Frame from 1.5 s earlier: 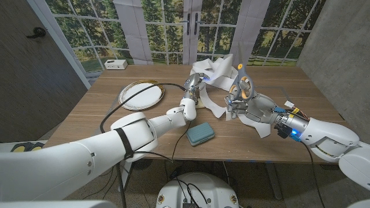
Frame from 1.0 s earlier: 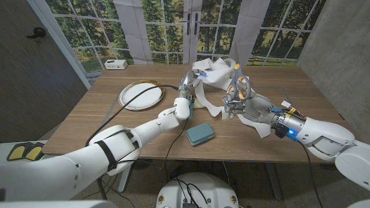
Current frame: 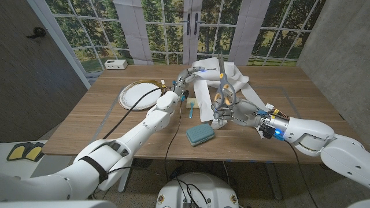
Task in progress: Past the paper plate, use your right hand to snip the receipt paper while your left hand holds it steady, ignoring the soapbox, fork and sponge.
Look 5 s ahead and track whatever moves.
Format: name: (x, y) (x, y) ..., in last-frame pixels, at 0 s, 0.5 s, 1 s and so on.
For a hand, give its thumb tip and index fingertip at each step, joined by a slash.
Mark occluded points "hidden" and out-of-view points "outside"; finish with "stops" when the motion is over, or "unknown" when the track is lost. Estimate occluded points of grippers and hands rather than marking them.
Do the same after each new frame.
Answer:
gray and orange scissors: (224, 89) (222, 90) (221, 91) (220, 92) (219, 92) (218, 92) (217, 93) (217, 94) (217, 95) (214, 98) (206, 101)
left robot hand: (201, 75)/(206, 70) (202, 71)/(208, 65) (203, 67)/(209, 60) (204, 63)/(210, 56) (204, 60)/(209, 52) (203, 59)/(209, 51) (203, 60)/(209, 52) (204, 61)/(210, 53) (206, 63)/(212, 55) (208, 65)/(214, 57) (210, 67)/(217, 59)
right robot hand: (226, 96)/(213, 107) (224, 98)/(211, 108) (223, 99)/(210, 109) (221, 100)/(209, 110) (221, 99)/(208, 110) (220, 99)/(208, 110) (219, 100)/(207, 110) (217, 99)/(204, 110) (214, 98)/(199, 112) (210, 100)/(192, 114) (203, 104)/(186, 119)

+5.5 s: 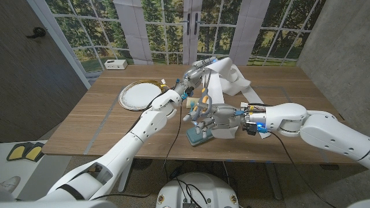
gray and orange scissors: (203, 100) (203, 99) (203, 98) (205, 97) (206, 96) (208, 95) (210, 94) (211, 93) (212, 92) (213, 90) (213, 89)
right robot hand: (198, 104)/(183, 119) (197, 103)/(184, 118) (197, 102)/(184, 117) (199, 100)/(186, 115) (199, 99)/(187, 113) (200, 98)/(188, 112) (201, 97)/(190, 111) (203, 96)/(192, 109) (204, 95)/(193, 108) (204, 94)/(193, 106) (205, 93)/(194, 105)

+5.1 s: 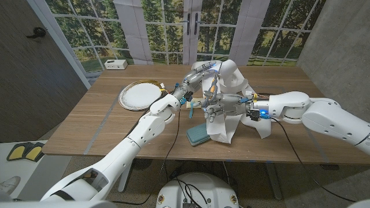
right robot hand: (205, 92)/(194, 105) (206, 91)/(195, 103) (207, 89)/(196, 101) (207, 89)/(196, 101) (206, 91)/(195, 103) (208, 88)/(198, 100) stops

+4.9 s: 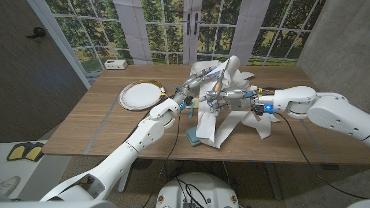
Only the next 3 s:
left robot hand: (215, 75)/(216, 67) (214, 76)/(214, 68) (211, 77)/(217, 69) (209, 76)/(214, 69) (207, 76)/(212, 68) (205, 76)/(210, 67) (202, 75)/(207, 66)
right robot hand: (208, 92)/(199, 100) (208, 95)/(201, 101) (208, 101)/(203, 101) stops

